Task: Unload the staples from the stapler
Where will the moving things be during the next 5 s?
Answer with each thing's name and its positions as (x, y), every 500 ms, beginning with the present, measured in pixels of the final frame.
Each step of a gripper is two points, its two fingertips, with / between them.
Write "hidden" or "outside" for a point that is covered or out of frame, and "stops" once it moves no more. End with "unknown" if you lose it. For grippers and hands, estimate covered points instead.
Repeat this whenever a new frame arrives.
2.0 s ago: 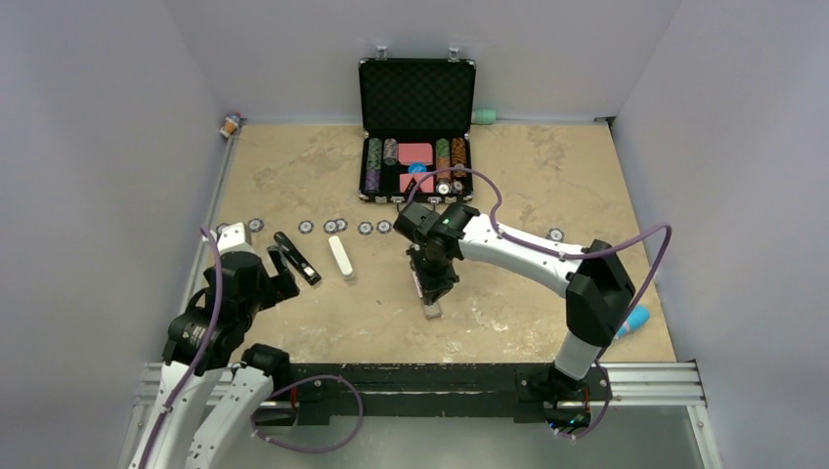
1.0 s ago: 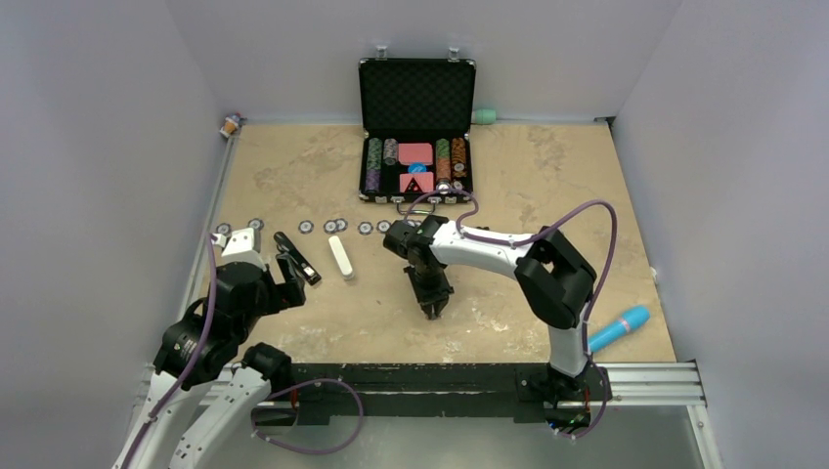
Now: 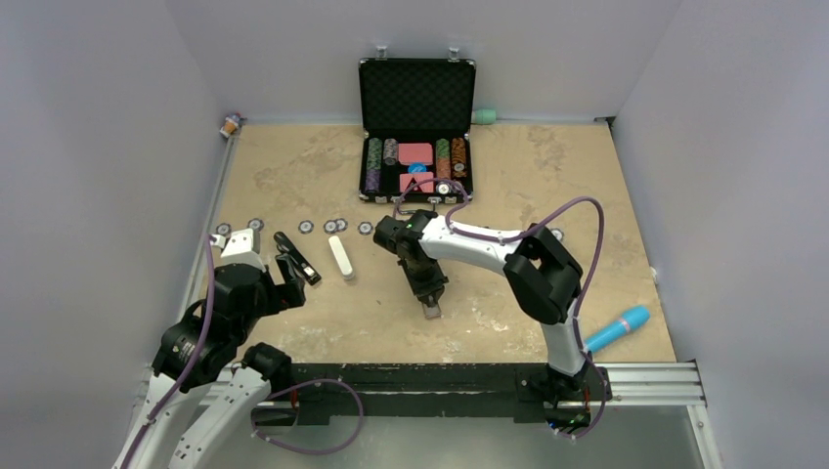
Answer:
robot's right gripper: (431, 303)/(435, 301) (431, 302)/(435, 298) (421, 302)/(426, 297) (421, 306)/(425, 301) (401, 335)/(422, 312) (407, 334)/(421, 319) (409, 330)/(420, 318) (411, 326)/(421, 315) (415, 325)/(421, 319) (409, 319)/(412, 317) (394, 307)/(398, 306)

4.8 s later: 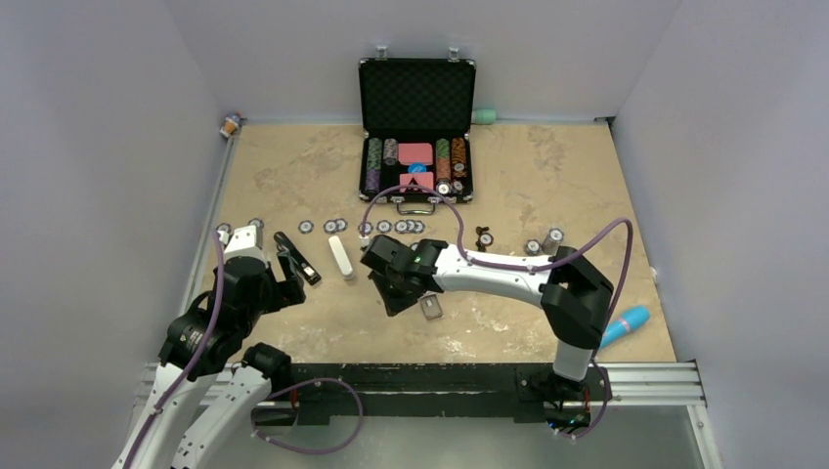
small silver staple strip: hidden hidden hidden (431, 310) (431, 310) (431, 308) (431, 308) (431, 308) (431, 308) hidden (411, 302)
robot's right gripper: (392, 311)/(395, 309) (409, 294)/(412, 295) (419, 305)/(423, 307) (434, 310)/(437, 313) (436, 308)/(439, 311) (433, 306)/(438, 309) (422, 292)/(434, 299) (430, 271)/(438, 273) (454, 270)/(454, 270) (400, 301)/(400, 301) (395, 274)/(395, 274)

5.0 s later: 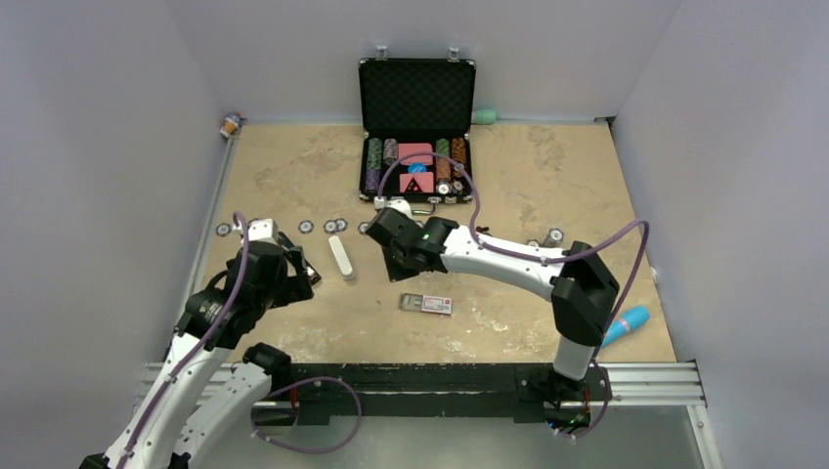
robot's left gripper: (267, 289)/(308, 281) (304, 289)/(340, 286) (347, 284)/(371, 283) (367, 296)/(376, 297) (375, 303)/(378, 303) (383, 305)/(383, 305) (393, 307)/(393, 307) (395, 307)/(395, 307) (388, 306)/(388, 306) (394, 306)/(394, 306) (395, 306)/(395, 306)
robot's right gripper: (398, 272)/(398, 272) (448, 289)/(450, 289) (447, 307)/(458, 307) (452, 315)/(460, 316) (460, 312)/(464, 313) (455, 303)/(459, 303) (452, 299)/(454, 300) stops

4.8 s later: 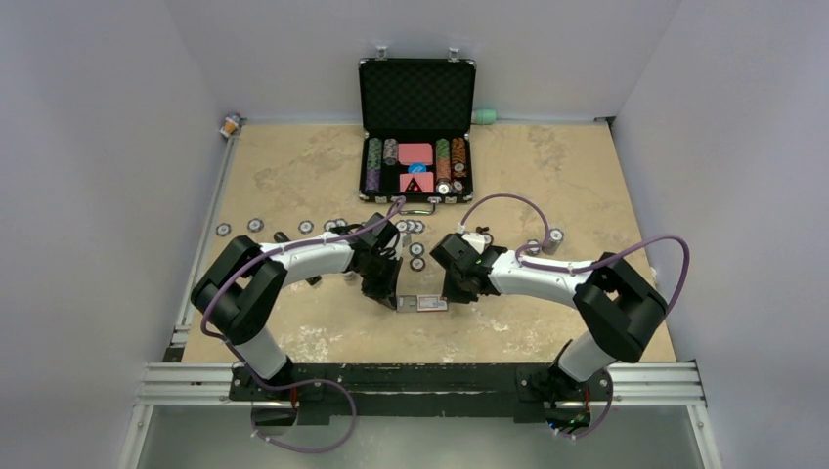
robot's left gripper: (395, 306)/(395, 306) (396, 306)/(396, 306) (396, 306)/(396, 306) (396, 305)/(396, 305) (396, 305)/(396, 305) (397, 306)/(397, 306) (397, 306)/(397, 306) (393, 305)/(393, 305) (362, 285)/(380, 290) (323, 270)/(359, 275) (305, 268)/(345, 264)
robot's right gripper: (448, 298)/(451, 298) (447, 298)/(449, 298) (443, 297)/(445, 298) (438, 297)/(440, 297) (433, 298)/(435, 298) (431, 298)/(432, 298) (428, 298)/(430, 298) (427, 298)/(430, 298) (418, 276)/(440, 275) (388, 220)/(427, 210) (381, 183)/(419, 171)

